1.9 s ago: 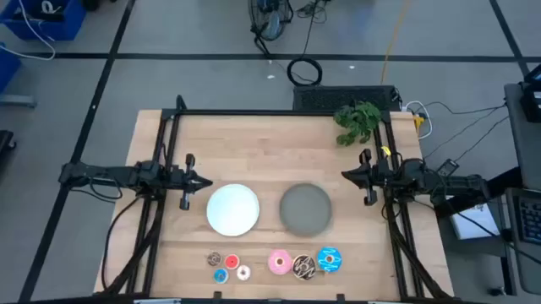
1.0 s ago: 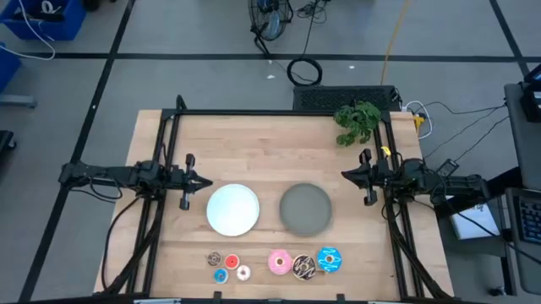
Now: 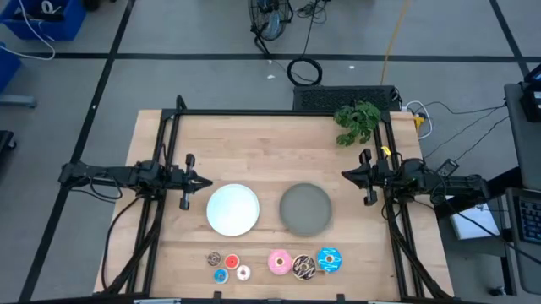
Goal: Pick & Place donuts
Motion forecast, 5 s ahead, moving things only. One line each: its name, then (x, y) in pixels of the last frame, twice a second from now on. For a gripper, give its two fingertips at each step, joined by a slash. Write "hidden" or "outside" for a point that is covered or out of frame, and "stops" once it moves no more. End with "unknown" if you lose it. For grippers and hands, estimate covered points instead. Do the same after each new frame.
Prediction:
robot's left gripper: (214, 183)/(213, 184) (214, 183)/(213, 184) (214, 183)/(213, 184) (214, 183)/(214, 184) (214, 183)/(213, 184) (214, 183)/(213, 184) (214, 183)/(213, 184) (212, 180)/(212, 181) (212, 176)/(212, 177) (212, 165)/(212, 166) (210, 163)/(210, 165)

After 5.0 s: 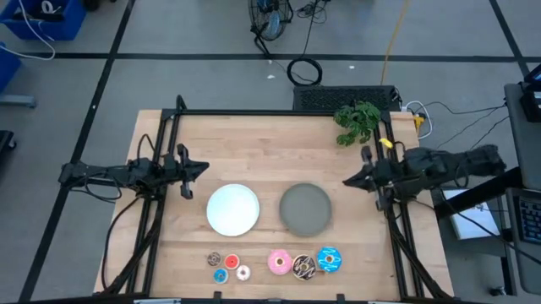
robot's left gripper: (210, 163)/(210, 165) (209, 163)/(209, 165) (204, 153)/(204, 154) stops
robot's right gripper: (345, 183)/(345, 183) (326, 217)/(326, 217) (331, 250)/(331, 247) (335, 252)/(336, 241) (331, 255)/(333, 241) (329, 259)/(330, 246) (329, 260)/(330, 247) (328, 261)/(330, 249) (328, 253)/(329, 244) (328, 253)/(328, 252) (326, 255)/(326, 255)

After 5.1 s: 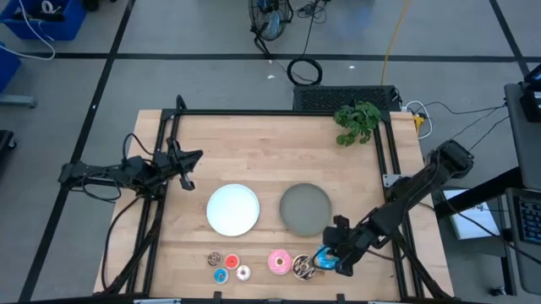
large blue donut: (328, 258) (324, 251) (311, 229) (311, 218) (302, 210) (296, 198) (301, 195) (298, 200) (301, 201) stops
robot's right gripper: (326, 254)/(326, 253) (323, 249)/(323, 248) (307, 222)/(308, 221) (313, 209)/(313, 208) (303, 204)/(304, 203) (290, 190)/(291, 189) (298, 190)/(298, 189) (297, 195)/(297, 195) (301, 196)/(301, 195) (302, 197)/(303, 196) (297, 201)/(299, 195)

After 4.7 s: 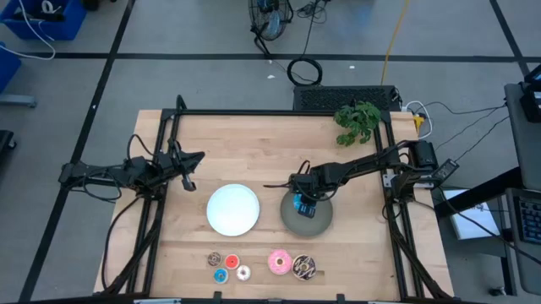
robot's right gripper: (302, 200)/(303, 195) (300, 201)/(302, 194) (301, 201)/(304, 191) (305, 196)/(308, 186) (316, 195)/(316, 194) (310, 208)/(310, 208) (330, 208)/(330, 208) (346, 199)/(346, 199) (344, 205)/(344, 205) (344, 201)/(344, 201) (350, 200)/(350, 200)

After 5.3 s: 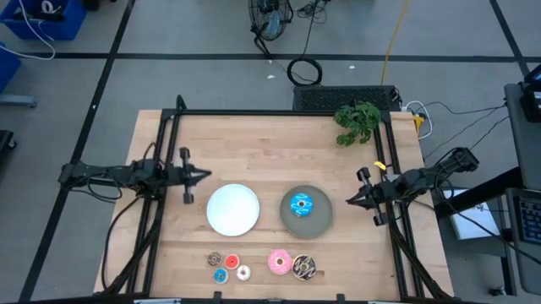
robot's right gripper: (351, 201)/(351, 201) (351, 201)/(351, 201) (350, 201)/(350, 201) (331, 217)/(331, 217) (303, 241)/(303, 241) (301, 258)/(301, 258) (299, 264)/(298, 262) (300, 270)/(296, 258) (296, 276)/(292, 262) (302, 269)/(299, 255) (304, 266)/(302, 252)

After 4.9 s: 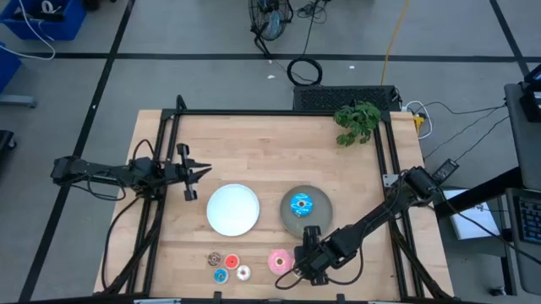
large chocolate striped donut: (304, 267) (304, 267) (304, 266) (306, 266) (309, 255) (318, 225) (320, 214) (323, 203) (327, 196) (334, 195) (336, 194)
robot's right gripper: (304, 266)/(302, 253) (302, 267)/(301, 253) (304, 267)/(303, 256) (306, 265)/(306, 264) (306, 251)/(305, 250) (316, 219)/(316, 218) (320, 205)/(320, 204) (320, 200)/(320, 199) (332, 187)/(332, 186) stops

